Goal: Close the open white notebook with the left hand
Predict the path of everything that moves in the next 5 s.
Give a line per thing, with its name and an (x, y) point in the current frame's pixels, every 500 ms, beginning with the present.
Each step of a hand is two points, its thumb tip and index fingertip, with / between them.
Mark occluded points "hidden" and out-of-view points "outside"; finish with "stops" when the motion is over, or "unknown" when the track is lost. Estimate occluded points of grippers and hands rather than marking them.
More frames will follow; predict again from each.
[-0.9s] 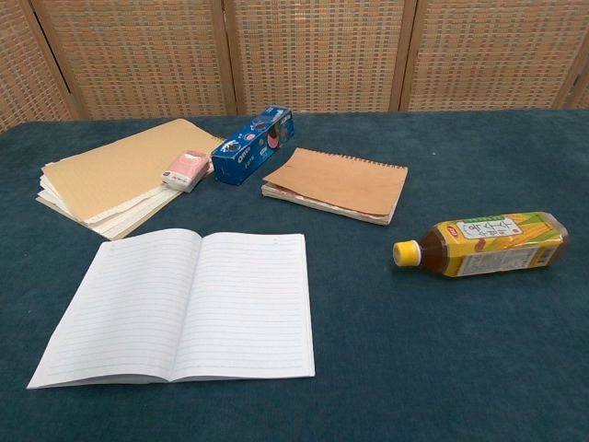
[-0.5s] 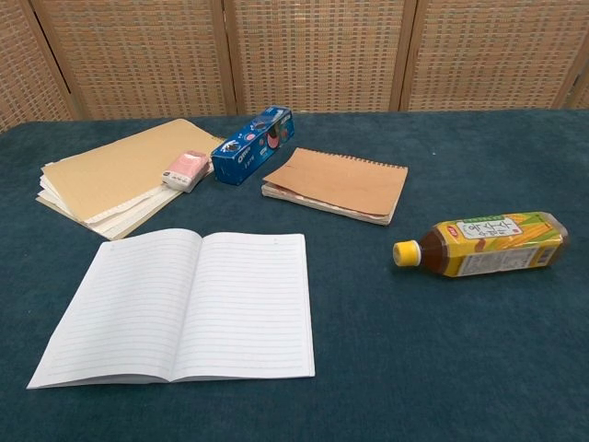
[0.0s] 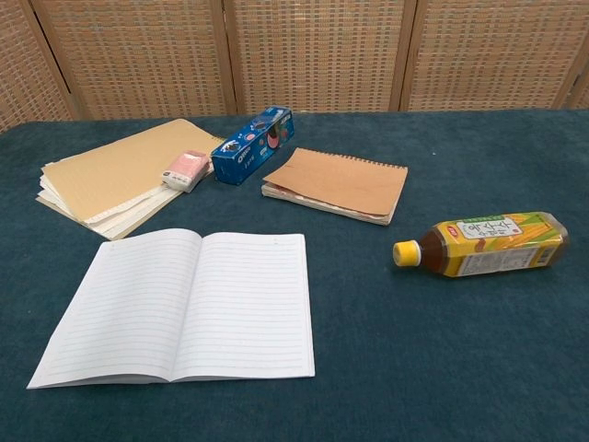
white lined notebook with yellow-trimmed cover: (183, 308) (183, 308) (183, 308) (183, 308) (183, 308) (184, 307) (193, 291) (197, 271) (213, 260) (239, 283) (245, 289)
left robot hand: outside outside (65, 378)/(128, 261) (77, 383)/(138, 268) (86, 390)/(147, 278) (88, 384)/(144, 274) (88, 337)/(144, 261) (99, 300)/(152, 214) (128, 269)/(184, 177) (152, 266)/(209, 164) (47, 286)/(95, 155)

